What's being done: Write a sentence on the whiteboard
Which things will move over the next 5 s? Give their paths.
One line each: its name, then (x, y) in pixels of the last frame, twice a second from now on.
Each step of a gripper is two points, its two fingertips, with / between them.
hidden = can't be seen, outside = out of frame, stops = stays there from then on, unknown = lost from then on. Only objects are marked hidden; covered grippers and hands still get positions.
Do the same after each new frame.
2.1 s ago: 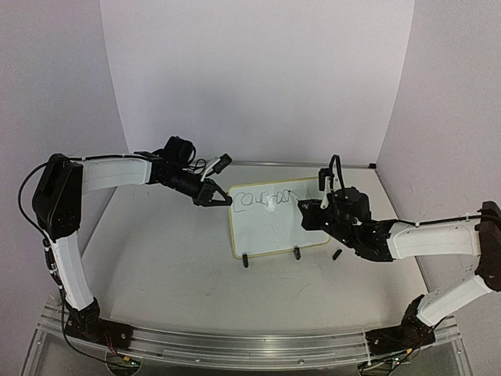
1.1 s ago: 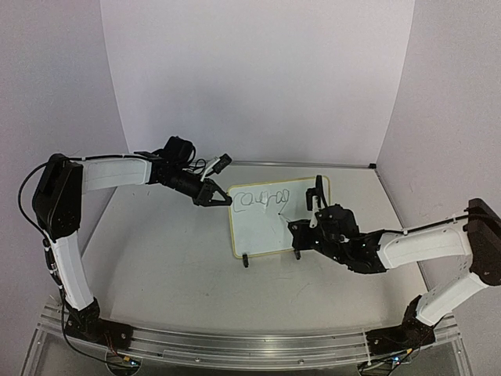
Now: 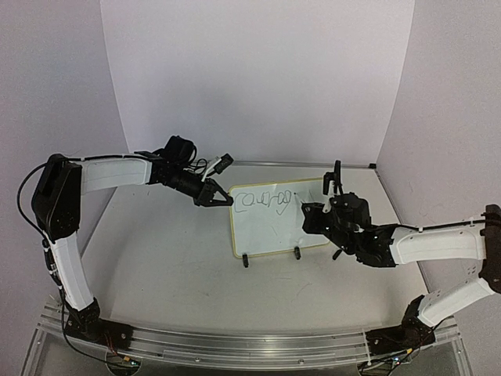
white marker pen: (303, 206) (304, 207) (307, 210) (311, 208) (307, 204) (302, 206) (301, 211) (307, 207) (313, 202) (318, 201) (322, 203)
right gripper: (301, 207)/(305, 204) (302, 208)/(305, 205) (305, 210)/(308, 207) (308, 209)/(311, 205) (305, 205)/(308, 201) (301, 206)/(304, 203) (299, 212)/(302, 208) (305, 208)/(308, 205) (311, 204)/(314, 201) (316, 202)/(319, 199) (319, 204)/(322, 201)

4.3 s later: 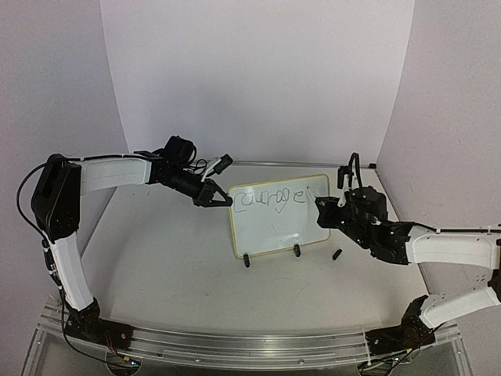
white marker pen: (317, 200) (320, 202) (324, 204) (327, 203) (328, 197) (325, 196) (324, 203) (325, 207) (328, 207) (333, 204) (330, 202)
right gripper: (315, 201)/(318, 198) (318, 203)/(321, 200) (321, 205)/(324, 202) (325, 204)/(328, 201) (326, 198)/(329, 195) (323, 197)/(326, 194) (323, 205)/(326, 202) (323, 208)/(326, 205) (326, 207)/(329, 204) (330, 204)/(333, 201) (328, 203)/(331, 200)

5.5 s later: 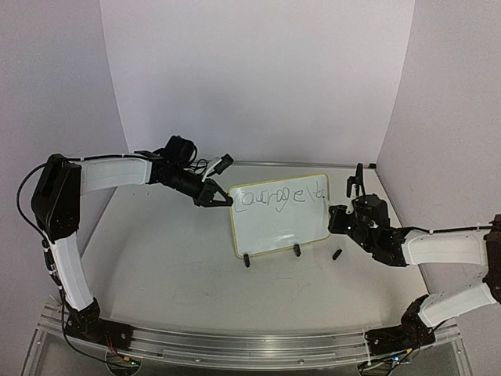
white marker pen: (330, 208) (332, 204) (329, 201) (326, 199) (300, 213) (267, 233) (247, 243) (249, 242) (248, 237) (247, 234) (248, 238)
right gripper: (328, 210)/(331, 207) (329, 206)/(332, 203) (327, 203)/(330, 200) (324, 201)/(327, 197) (297, 215)/(300, 212) (264, 234)/(267, 230) (244, 244)/(248, 241) (247, 243)/(250, 240) stops

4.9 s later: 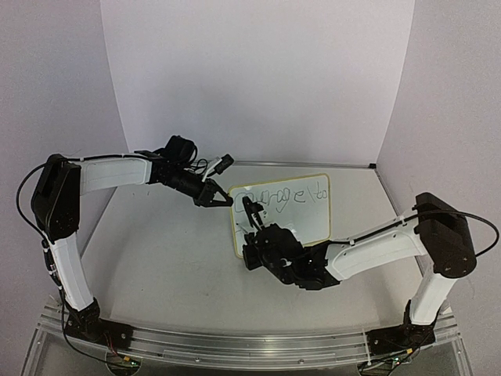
white marker pen: (247, 236) (248, 249) (250, 243) (250, 239) (249, 237) (252, 240) (251, 244) (250, 244) (251, 243) (253, 242) (257, 239)
right gripper: (244, 237)/(247, 234) (245, 250)/(248, 247) (247, 245)/(250, 242) (247, 240)/(250, 237) (246, 238)/(249, 235) (249, 240)/(252, 238) (248, 245)/(251, 242) (248, 246)/(251, 243) (248, 244)/(251, 242) (250, 243)/(253, 241) (255, 240)/(258, 237)

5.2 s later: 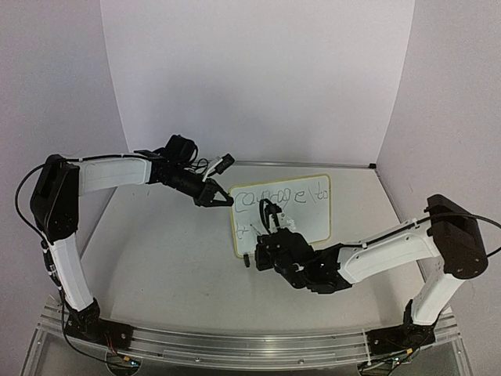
white marker pen: (259, 237) (257, 235) (255, 235) (256, 237) (258, 239) (262, 238) (263, 239) (261, 244) (259, 249) (255, 254) (256, 244)
right gripper: (257, 238)/(260, 236) (254, 237)/(258, 234) (253, 237)/(256, 234) (254, 238)/(257, 236) (256, 241)/(259, 238) (260, 240)/(263, 237) (260, 241)/(263, 237) (258, 245)/(261, 242) (256, 250)/(259, 247) (251, 256)/(255, 253) (253, 246)/(256, 243)

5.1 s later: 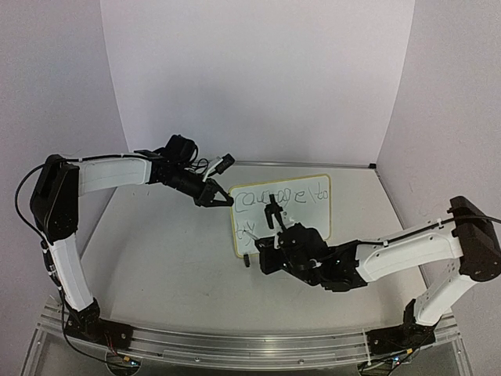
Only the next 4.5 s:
white marker pen: (257, 241) (273, 236) (279, 235) (279, 236) (278, 238) (279, 239) (282, 237) (281, 233) stops
right gripper: (254, 243)/(257, 240) (270, 237)/(273, 234) (277, 236)/(279, 232) (276, 238)/(279, 234) (275, 240)/(278, 236) (276, 241)/(279, 237) (279, 239)/(282, 235) stops

